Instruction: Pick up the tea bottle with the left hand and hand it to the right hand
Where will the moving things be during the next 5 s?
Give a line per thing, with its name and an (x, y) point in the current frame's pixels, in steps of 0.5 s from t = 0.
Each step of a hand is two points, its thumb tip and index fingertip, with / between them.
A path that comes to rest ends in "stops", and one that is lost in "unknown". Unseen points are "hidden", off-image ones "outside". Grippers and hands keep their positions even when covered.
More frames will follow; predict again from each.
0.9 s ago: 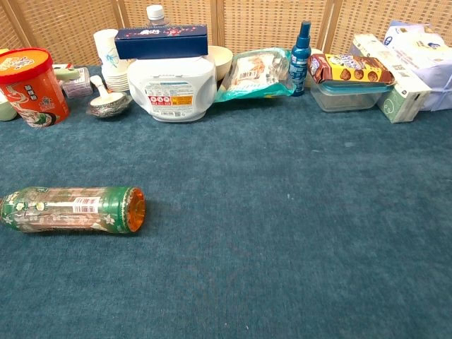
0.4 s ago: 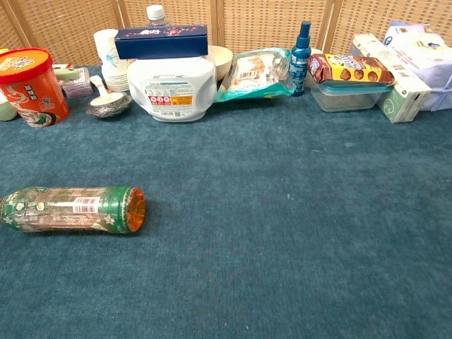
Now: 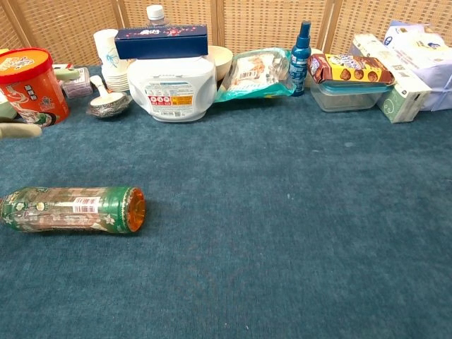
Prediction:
green-labeled tea bottle: (66, 210) (66, 210) (66, 210) (64, 205) (73, 176) (125, 145) (222, 128) (317, 133) (329, 130) (336, 127) (343, 126)
left robot hand: (0, 222)/(41, 131) (21, 242)/(75, 159) (29, 245)/(78, 184) (31, 237)/(53, 188) (40, 210)/(61, 157) (92, 180)/(112, 124) (179, 160)/(201, 104) (264, 166)/(286, 106) (279, 164)/(296, 105) (289, 162)/(303, 104) (297, 160)/(309, 103)
right robot hand: outside outside outside outside outside outside outside outside outside (444, 192)/(405, 95) (423, 183)/(385, 87)

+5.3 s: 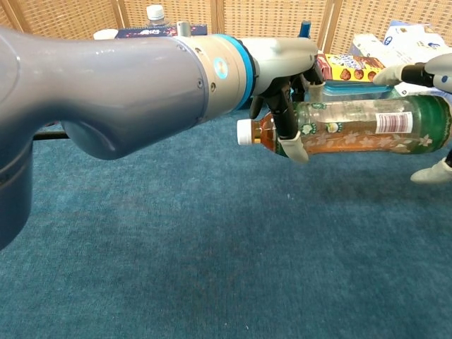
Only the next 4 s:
green-labeled tea bottle: (352, 127) (357, 122) (361, 122) (366, 123) (367, 116) (370, 101) (375, 75) (385, 44) (409, 15)
left robot hand: (307, 162)/(316, 104) (311, 159)/(319, 100) (314, 156)/(322, 96) (314, 158)/(323, 96) (305, 151)/(326, 81) (265, 110)/(294, 42) (152, 51)/(179, 0) (58, 44)/(81, 0) outside
right robot hand: (411, 178)/(374, 81) (409, 168)/(367, 74) (404, 160)/(382, 95) (406, 161)/(390, 103) (405, 157)/(391, 100) (400, 150)/(395, 94) (393, 137)/(397, 87) (385, 114)/(385, 85) (376, 74)/(373, 56)

